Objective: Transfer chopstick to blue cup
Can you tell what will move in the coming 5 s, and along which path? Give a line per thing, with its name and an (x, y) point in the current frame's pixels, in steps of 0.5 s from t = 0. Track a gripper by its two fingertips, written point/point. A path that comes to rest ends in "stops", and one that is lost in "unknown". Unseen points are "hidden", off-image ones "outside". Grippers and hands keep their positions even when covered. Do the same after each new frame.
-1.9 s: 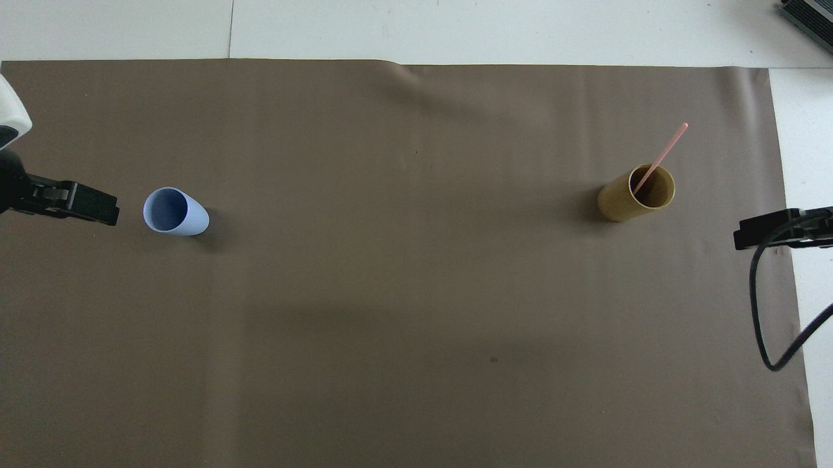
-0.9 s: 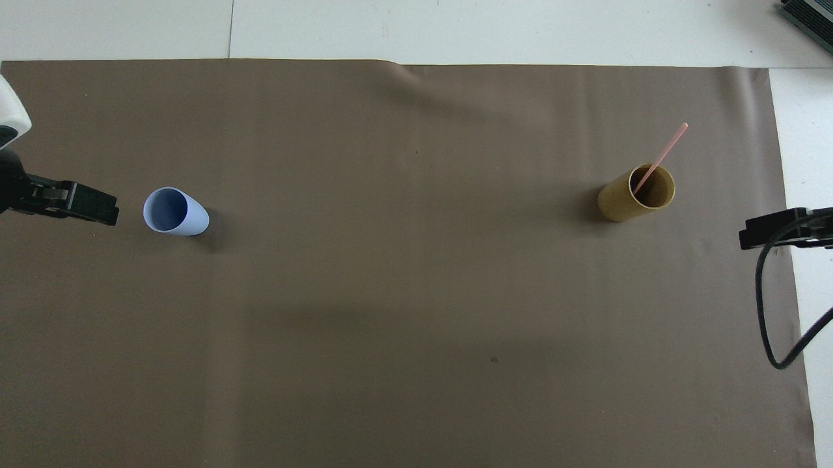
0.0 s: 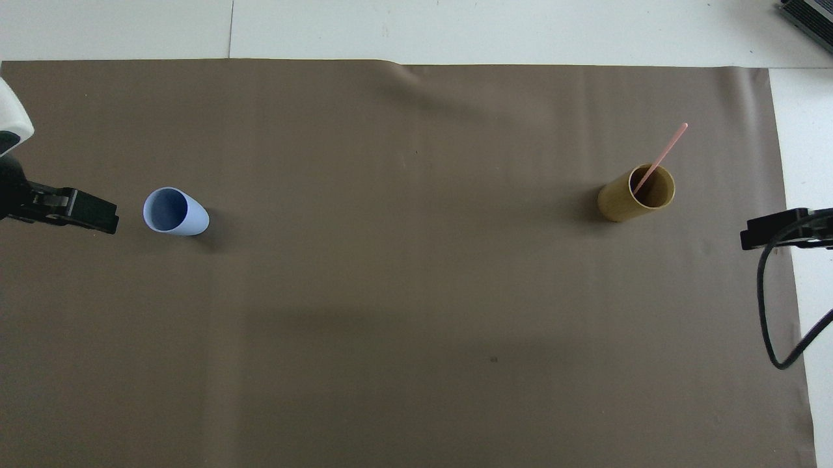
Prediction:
blue cup: (176, 212) (176, 212) (176, 212) (176, 212) (176, 212) (176, 212) (176, 212) (176, 212) (184, 209) (256, 216) (358, 240)
robot's left gripper: (108, 223)/(30, 214) (108, 223)/(30, 214) (100, 215)/(22, 207) (100, 198)/(23, 191) (120, 204)/(53, 198) (137, 202)/(80, 199) (160, 198)/(109, 195) (174, 204)/(136, 204) (167, 209)/(165, 209) (241, 211)/(239, 211) (346, 240)/(343, 240)

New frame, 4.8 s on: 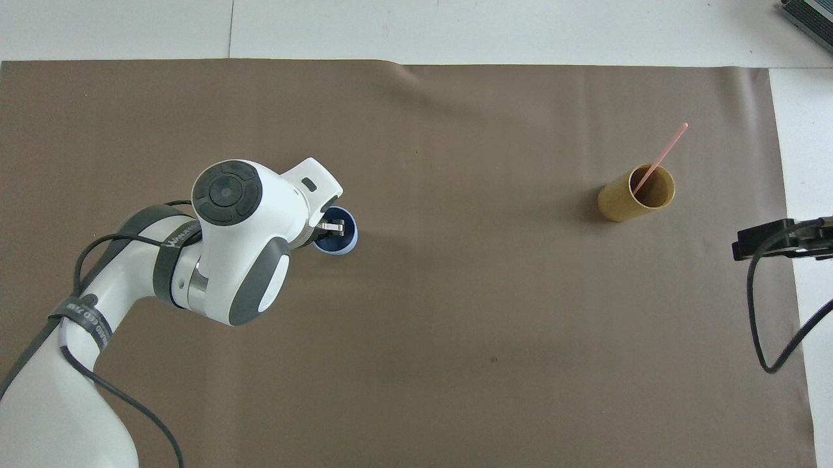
blue cup: (335, 230) (413, 263) (430, 275) stops
robot's left gripper: (322, 232)/(319, 232) (395, 260)/(392, 260) (411, 273)/(409, 273) (428, 271)/(390, 274) (408, 264)/(357, 270) (302, 241)/(244, 241) (178, 219)/(112, 215) (123, 224)/(48, 219) (125, 224)/(50, 219) (120, 220)/(46, 209) (102, 219)/(26, 208)
robot's right gripper: (817, 251)/(740, 252) (818, 251)/(741, 252) (818, 251)/(741, 252) (818, 251)/(741, 252) (812, 236)/(736, 237) (746, 195)/(683, 198) (709, 175)/(655, 174) (704, 152)/(654, 155) (695, 139)/(661, 141) (682, 138)/(662, 139) (682, 139)/(662, 140)

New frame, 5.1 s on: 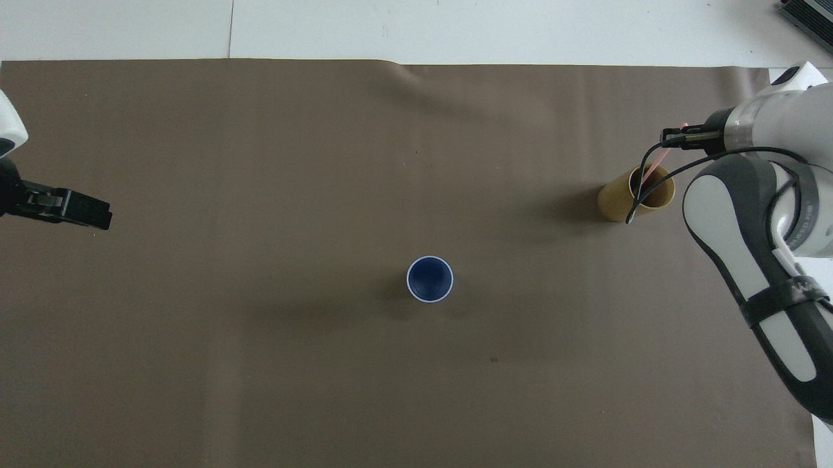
pink chopstick: (656, 165) (661, 164) (672, 163) (701, 180) (624, 186) (500, 204) (431, 231) (425, 246) (427, 253) stops
bamboo holder cup: (636, 192) (654, 189) (655, 191) (647, 203) (647, 205) hidden (647, 205) stops
robot's right gripper: (681, 139)/(664, 140) (677, 134)/(672, 134) (688, 130)/(683, 131) (727, 138)/(721, 139) (637, 144)/(631, 146) (509, 165)/(503, 167) (428, 193)/(422, 195) (424, 217)/(419, 219) (427, 226)/(422, 228) (451, 218)/(412, 233) (557, 173)/(496, 182)

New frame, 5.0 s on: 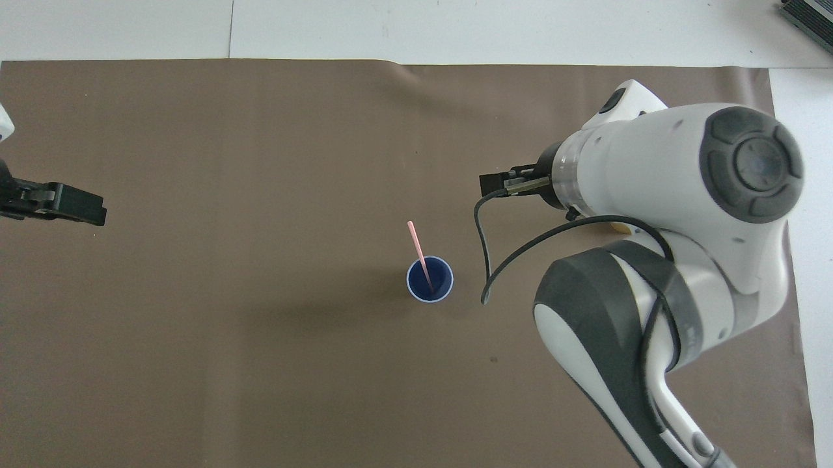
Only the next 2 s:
robot's right gripper: (556, 173)/(495, 182) (684, 176)/(614, 176) (797, 206)/(721, 195) (804, 230)/(728, 220) (822, 240)/(743, 233)

